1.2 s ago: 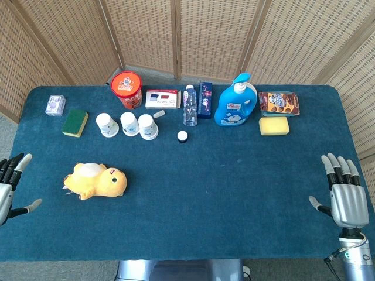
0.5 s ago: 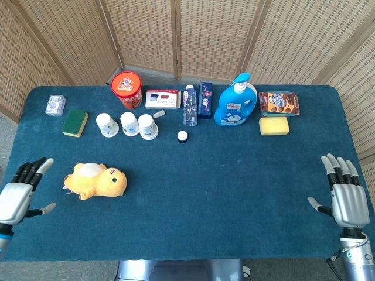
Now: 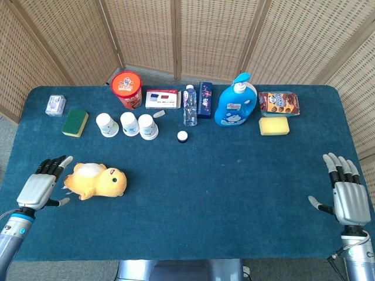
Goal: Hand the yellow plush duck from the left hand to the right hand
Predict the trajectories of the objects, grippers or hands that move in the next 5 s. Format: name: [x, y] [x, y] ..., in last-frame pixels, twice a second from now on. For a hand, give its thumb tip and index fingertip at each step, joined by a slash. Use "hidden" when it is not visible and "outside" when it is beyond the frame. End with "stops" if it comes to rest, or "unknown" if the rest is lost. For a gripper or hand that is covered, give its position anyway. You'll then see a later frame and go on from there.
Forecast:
yellow plush duck: [96, 181] [96, 181] [97, 181] [117, 182] [150, 181] [181, 182] [197, 183] [208, 186] [210, 190] [214, 188] [222, 183]
left robot hand: [69, 199]/[72, 157] [76, 194]/[83, 153] [80, 191]/[85, 165] [95, 191]/[105, 164] [127, 190]/[139, 162] [158, 190]/[169, 162] [174, 191]/[186, 164] [185, 192]/[197, 165] [185, 191]/[199, 164] [185, 189]/[195, 148] [147, 178]/[149, 133]
right robot hand: [309, 197]/[325, 155] [307, 198]/[322, 156] [304, 200]/[318, 157] [284, 205]/[290, 161] [260, 205]/[259, 159] [247, 204]/[243, 158] [235, 209]/[229, 163] [223, 212]/[216, 171] [217, 207]/[217, 185] [218, 203]/[219, 182] [223, 198]/[226, 176]

